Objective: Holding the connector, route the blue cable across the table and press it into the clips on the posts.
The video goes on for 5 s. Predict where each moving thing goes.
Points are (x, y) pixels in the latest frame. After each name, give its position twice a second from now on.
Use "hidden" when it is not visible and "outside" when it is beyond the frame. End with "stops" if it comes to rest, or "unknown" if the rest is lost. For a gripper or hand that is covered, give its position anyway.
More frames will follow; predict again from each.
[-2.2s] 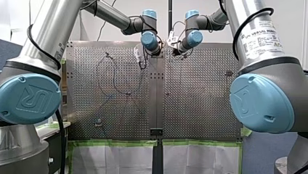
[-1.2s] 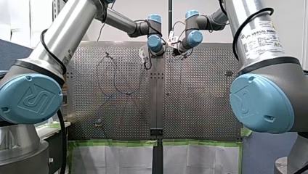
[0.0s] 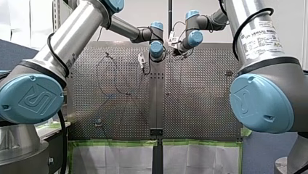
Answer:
blue cable with connector: (124, 85) (124, 84) (124, 84) (124, 84) (124, 84) (125, 85) (126, 88) (127, 91) (128, 92) (129, 93) (130, 93)
robot's left gripper: (158, 58) (156, 57) (155, 54) (154, 49) (158, 52) (158, 59) (158, 76) (159, 86) (161, 87) (163, 95) (162, 99)
robot's right gripper: (175, 52) (175, 53) (175, 51) (176, 49) (176, 51) (178, 56) (178, 69) (181, 81) (184, 89) (188, 92) (190, 94)

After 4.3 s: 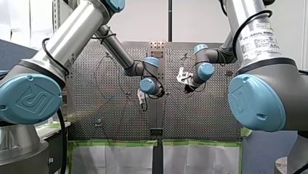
blue cable with connector: (128, 93) (129, 93) (131, 93) (132, 93) (133, 93) stops
robot's left gripper: (162, 91) (162, 101) (161, 95) (161, 92) (159, 97) (157, 96) (158, 96) (158, 96) (165, 97) (168, 92) (180, 85)
robot's right gripper: (187, 89) (189, 94) (193, 94) (197, 93) (200, 93) (204, 93) (206, 92) (206, 92) (204, 91) (203, 90) (201, 87)

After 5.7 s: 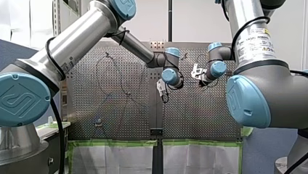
blue cable with connector: (134, 91) (134, 91) (134, 92) (134, 92) (134, 91) (135, 89) (137, 85) (139, 82) (141, 81) stops
robot's left gripper: (181, 83) (181, 86) (181, 91) (182, 88) (180, 88) (180, 83) (179, 67) (179, 61) (177, 60) (179, 63) (174, 59)
robot's right gripper: (201, 83) (200, 83) (200, 83) (200, 83) (200, 83) (200, 74) (198, 58) (197, 54) (199, 51) (201, 53) (206, 56)

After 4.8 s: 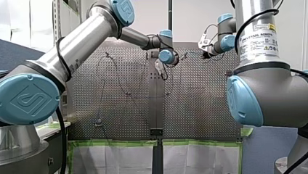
robot's left gripper: (176, 59) (174, 61) (176, 58) (178, 53) (176, 58) (177, 62) (174, 57) (175, 58) (176, 61) (177, 59) (176, 52)
robot's right gripper: (204, 55) (206, 56) (205, 47) (206, 52) (207, 55) (210, 56) (214, 53) stops

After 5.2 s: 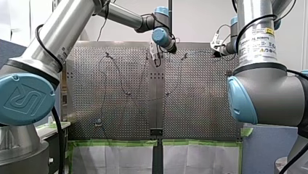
robot's left gripper: (174, 48) (170, 39) (169, 29) (165, 18) (167, 39) (166, 61) (162, 70) (159, 76) (154, 82) (149, 88) (143, 93)

